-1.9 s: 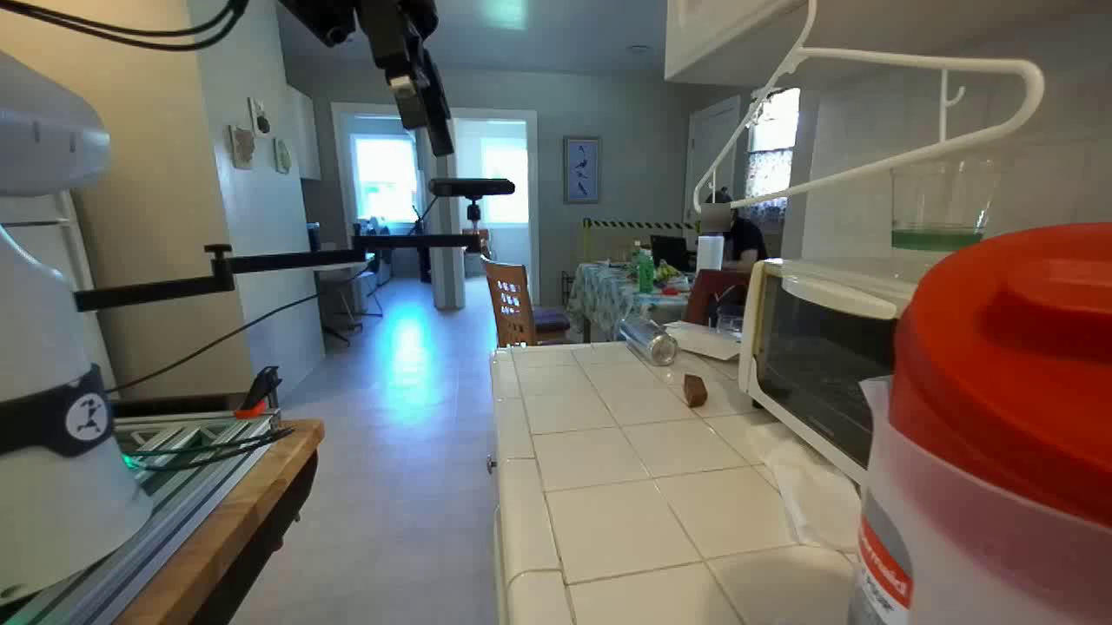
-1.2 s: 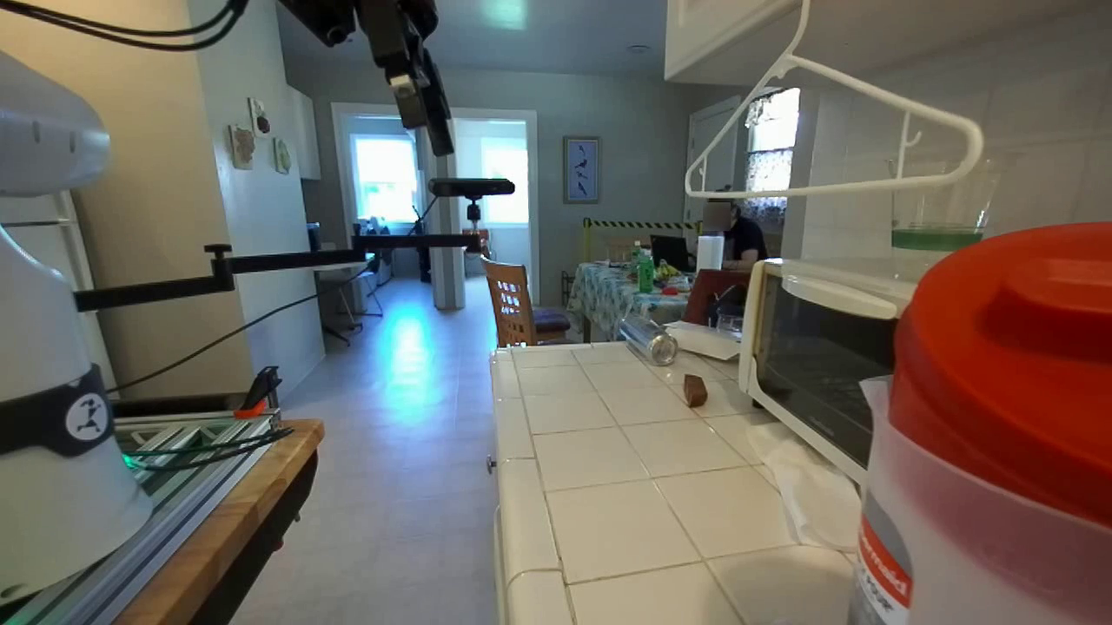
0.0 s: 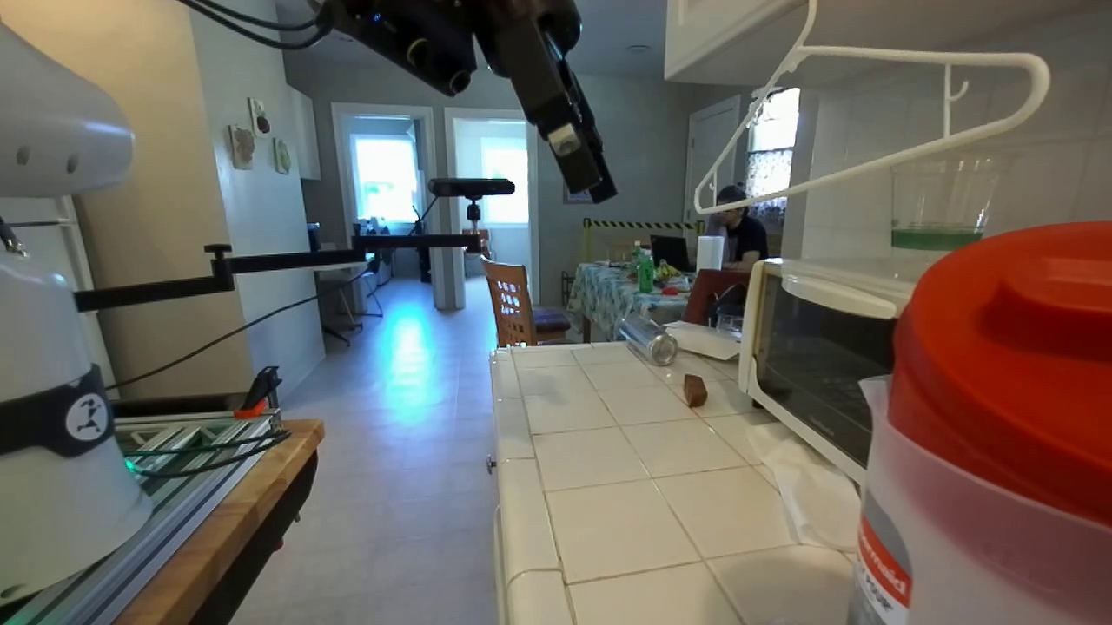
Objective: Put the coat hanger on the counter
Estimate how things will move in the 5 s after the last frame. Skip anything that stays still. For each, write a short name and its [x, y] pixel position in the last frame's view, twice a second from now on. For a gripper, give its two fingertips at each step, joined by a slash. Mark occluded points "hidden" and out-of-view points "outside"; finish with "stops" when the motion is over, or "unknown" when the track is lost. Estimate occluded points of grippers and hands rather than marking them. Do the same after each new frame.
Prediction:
white plastic coat hanger: [869, 113] [847, 115] [847, 115] [815, 123] [840, 118] [840, 118] [825, 121] [809, 124] [809, 124] [812, 122] [860, 115]
gripper: [591, 186]/[607, 198] [613, 168]/[632, 185] [718, 162]/[713, 170] [766, 145]/[738, 166] [792, 147]/[731, 169] [760, 217]/[690, 232] [764, 212]/[693, 229] [765, 199]/[689, 227] [779, 193]/[698, 231] [830, 159]/[739, 208] [849, 138]/[753, 194]

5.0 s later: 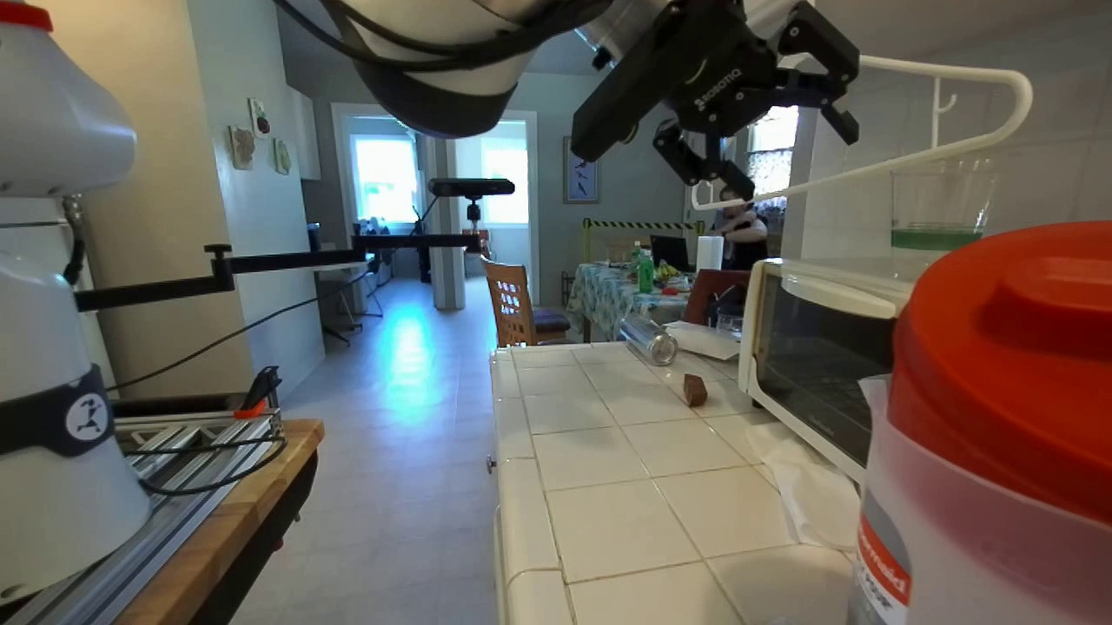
white plastic coat hanger: [860, 115] [808, 126] [855, 115] [833, 117] [825, 118] [824, 118] [817, 120] [833, 114] [825, 108] [814, 97] [802, 87]
gripper: [849, 138]/[753, 194] [872, 108]/[771, 173] [888, 116]/[783, 181] [953, 73]/[828, 156] [953, 142]/[828, 206] [987, 128]/[854, 198] [989, 158]/[859, 216] [1010, 145]/[876, 204] [982, 172]/[904, 204] [946, 188]/[932, 193] [926, 178]/[913, 183]

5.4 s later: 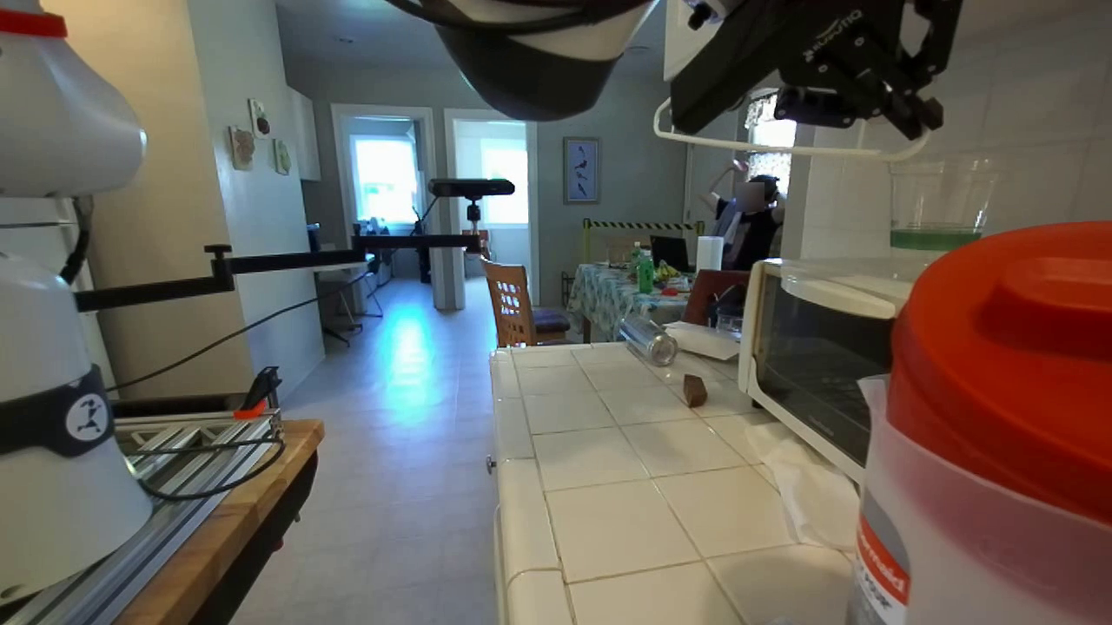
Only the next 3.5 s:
white plastic coat hanger: [792, 78] [811, 72] [829, 65] [819, 89] [761, 174] [723, 251] [704, 308] [688, 352]
gripper: [932, 123]/[918, 130] [898, 119]/[884, 127] [904, 102]/[889, 112] [932, 77]/[914, 89] [828, 186]/[814, 192] [654, 334]/[647, 333] [617, 389]/[611, 386] [665, 357]/[647, 351]

